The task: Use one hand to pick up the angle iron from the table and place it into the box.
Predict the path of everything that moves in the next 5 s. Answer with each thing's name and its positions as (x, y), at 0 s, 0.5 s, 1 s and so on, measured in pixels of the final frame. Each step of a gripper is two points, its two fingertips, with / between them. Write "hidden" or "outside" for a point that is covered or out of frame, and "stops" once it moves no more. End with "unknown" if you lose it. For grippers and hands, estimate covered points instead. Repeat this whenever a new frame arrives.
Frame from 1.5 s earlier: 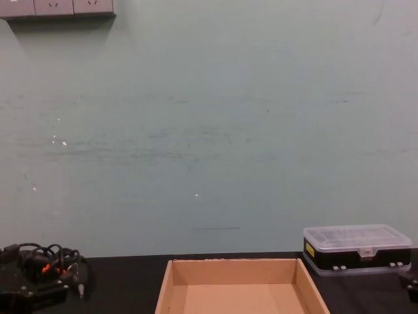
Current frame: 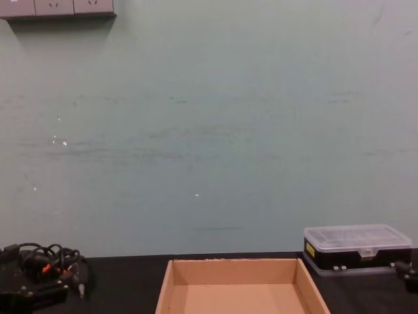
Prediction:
silver angle iron bracket: hidden hidden hidden hidden hidden hidden hidden (390, 231) (326, 232) (275, 229) (250, 231)
robot's right gripper: (401, 268)/outside (390, 278)/outside outside outside outside outside outside outside outside/(309, 288) (258, 229)/(275, 211) (230, 238)/(248, 222)

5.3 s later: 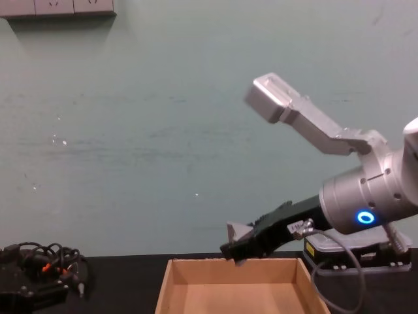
silver angle iron bracket: (242, 243) (244, 277) (245, 281) (244, 294) (244, 304) stops
robot's right gripper: (226, 251)/(243, 234) (228, 287)/(245, 270) (229, 291)/(246, 274) (225, 294)/(249, 270) (222, 298)/(253, 267) (225, 261)/(257, 233) outside/(261, 270) outside outside outside outside

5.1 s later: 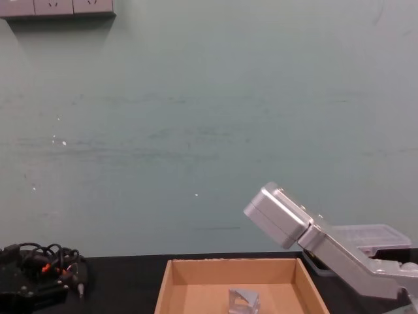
silver angle iron bracket: hidden hidden hidden (216, 287) (233, 228) (260, 228) (266, 252) (269, 270) (270, 277) (271, 282) (272, 285)
robot's right gripper: outside outside outside outside/(206, 307) (211, 219)/(226, 208) (243, 225)/(259, 216) (248, 251)/(263, 241) (251, 271)/(265, 261) (251, 279)/(266, 268) (245, 282)/(271, 263) (243, 280)/(274, 258)

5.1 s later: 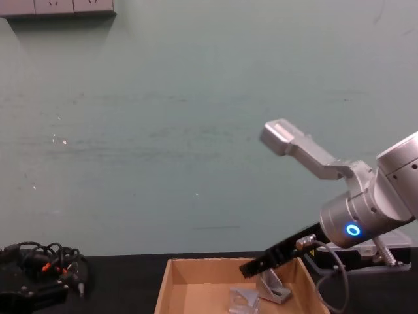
robot's right gripper: (243, 273)/(276, 251) (235, 252)/(268, 233) (214, 296)/(242, 263) outside outside outside outside outside outside outside (181, 250)/(197, 237)

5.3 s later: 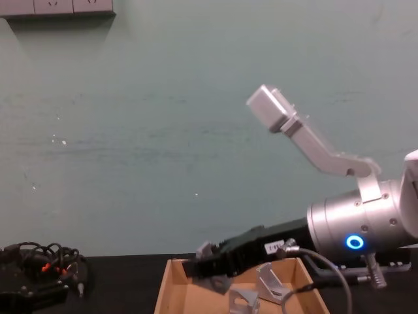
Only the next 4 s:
silver angle iron bracket: (212, 270) (209, 292) (205, 301) (201, 309) hidden hidden (198, 313) stops
robot's right gripper: (188, 269)/(204, 257) (185, 295)/(200, 281) (182, 304)/(198, 290) outside/(195, 299) outside/(196, 300) outside/(202, 293) (164, 290)/(198, 261) (221, 252)/(258, 222) (278, 266)/(322, 236)

